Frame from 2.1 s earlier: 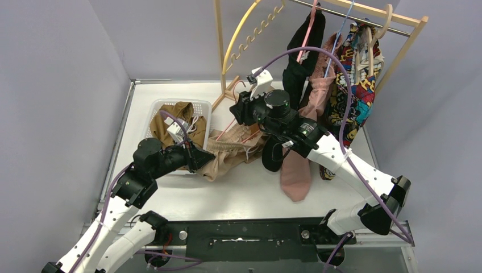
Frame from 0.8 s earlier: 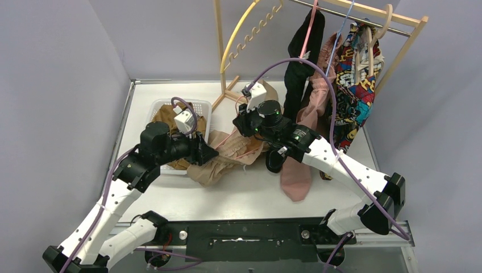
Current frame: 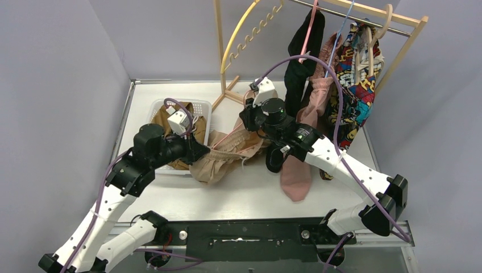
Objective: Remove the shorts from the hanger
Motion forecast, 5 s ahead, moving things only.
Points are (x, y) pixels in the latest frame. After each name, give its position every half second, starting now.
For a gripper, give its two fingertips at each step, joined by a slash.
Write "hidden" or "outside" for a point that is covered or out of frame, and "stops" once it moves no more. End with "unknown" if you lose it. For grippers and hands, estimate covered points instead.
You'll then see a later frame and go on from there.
beige shorts: (236, 140) (235, 140) (238, 140) (243, 147) stops
pink wire hanger: (240, 134) (239, 130) (237, 128) (237, 130) (237, 135) (236, 138) (231, 137) (223, 134) (222, 129) (226, 126) (230, 126)
robot's left gripper: (209, 148)/(209, 148) (201, 155)/(201, 155) (201, 160)/(205, 161) (197, 155)/(209, 161) (204, 154)/(208, 156) (204, 154)/(204, 154) (200, 152)/(200, 152) (188, 148)/(188, 148) (189, 147)/(189, 147) (191, 142)/(191, 142) (196, 143)/(196, 143)
robot's right gripper: (242, 113)/(243, 113) (252, 104)/(253, 104) (249, 102)/(250, 102) (247, 106)/(247, 105) (241, 112)/(242, 112) (237, 119)/(245, 116) (247, 137)/(254, 134) (259, 137)/(265, 136) (244, 132)/(254, 129) (240, 128)/(249, 126) (234, 100)/(239, 99)

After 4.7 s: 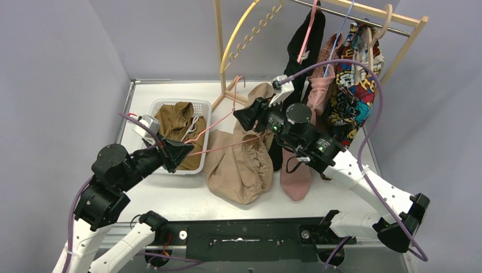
pink wire hanger: (228, 126) (231, 127) (233, 128) (233, 130) (233, 127) (230, 110) (236, 89) (248, 59) (258, 34) (267, 25) (269, 33)
robot's left gripper: (194, 143)/(194, 143) (198, 145)/(198, 145) (192, 146)/(200, 151) (197, 157)/(199, 158) (196, 161)/(196, 161) (194, 150)/(194, 150) (202, 135)/(202, 135) (214, 99)/(214, 99) (226, 77)/(226, 77) (236, 63)/(236, 63) (233, 78)/(240, 82)
robot's right gripper: (236, 111)/(245, 108) (232, 103)/(234, 103) (234, 100)/(235, 99) (232, 104)/(233, 104) (230, 107)/(233, 105) (232, 107)/(246, 99) (241, 151)/(252, 140) (250, 157)/(262, 145) (244, 156)/(257, 146) stops

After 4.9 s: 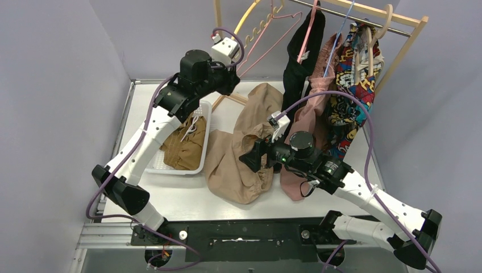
robot's left gripper: (235, 76)/(239, 78) (214, 93)/(232, 101) (210, 142)/(225, 146) (236, 162)/(250, 165) (254, 157)/(269, 161) (252, 165)/(267, 171) (253, 167)/(269, 173) (262, 168)/(277, 177) (264, 174)/(275, 180) (252, 174)/(252, 174) (223, 152)/(223, 152)
robot's right gripper: (241, 156)/(254, 147) (244, 153)/(259, 145) (253, 164)/(268, 156) (268, 173)/(282, 166) (280, 167)/(296, 164) (287, 163)/(304, 163) (290, 163)/(308, 165) stops

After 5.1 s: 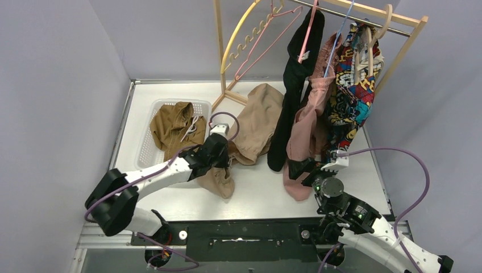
beige shorts: (240, 140) (240, 140) (241, 140) (242, 141) (237, 147) (232, 153) (229, 160) (233, 168) (236, 173) (234, 171) (215, 156)
robot's left gripper: (226, 157)/(227, 158) (231, 152)/(243, 153) (237, 152)/(251, 153) (243, 158)/(244, 158) (231, 142)/(232, 142) (206, 132)/(207, 132) (236, 144)/(237, 145) (236, 159)/(248, 162) (231, 172)/(247, 178) (246, 176)/(247, 176) (225, 154)/(226, 154)

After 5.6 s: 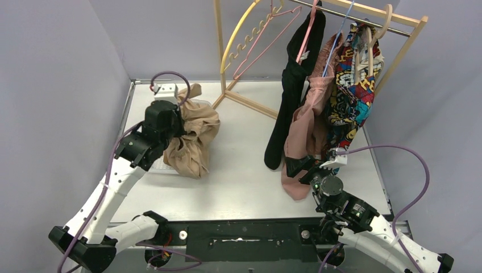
beige shorts: (191, 136) (176, 131) (171, 137) (169, 137) (171, 142) (171, 143) (170, 145) (171, 149) (172, 150) (172, 151) (171, 154)
white plastic basket: (175, 136) (175, 136) (175, 136) (176, 137) (178, 139) (178, 140) (178, 140) (178, 142) (178, 143) (177, 144) (176, 147)
brown shorts: hidden (179, 135) (179, 136) (181, 137) (184, 139) (184, 140) (184, 140) (184, 142) (184, 143) stops
robot's left gripper: (179, 120)/(180, 120) (169, 107)/(171, 107) (163, 132)/(164, 132) (161, 130)/(162, 130) (164, 149)/(165, 148) (147, 140)/(160, 134) (172, 119)/(182, 116) (183, 152)/(188, 151) (176, 135)/(185, 132) (184, 168)/(189, 165) (183, 142)/(191, 140)

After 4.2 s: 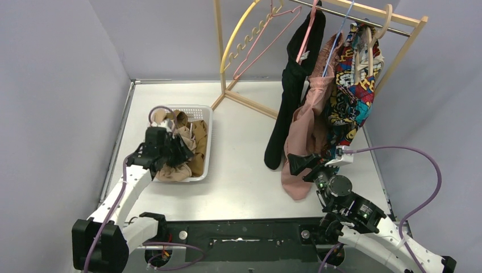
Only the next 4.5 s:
robot's left gripper: (187, 157)/(193, 155) (182, 154)/(189, 151) (190, 137)/(198, 135) (181, 137)/(194, 135) (174, 141)/(189, 139) (176, 145)/(190, 143) (177, 147)/(191, 145) stops
robot's right gripper: (289, 154)/(306, 157) (290, 152)/(308, 155) (278, 153)/(294, 149) (248, 128)/(270, 118) (257, 105)/(285, 103) (280, 95)/(307, 98) (281, 72)/(304, 77) (295, 67)/(301, 68) (296, 66)/(300, 67) (293, 63)/(297, 64)

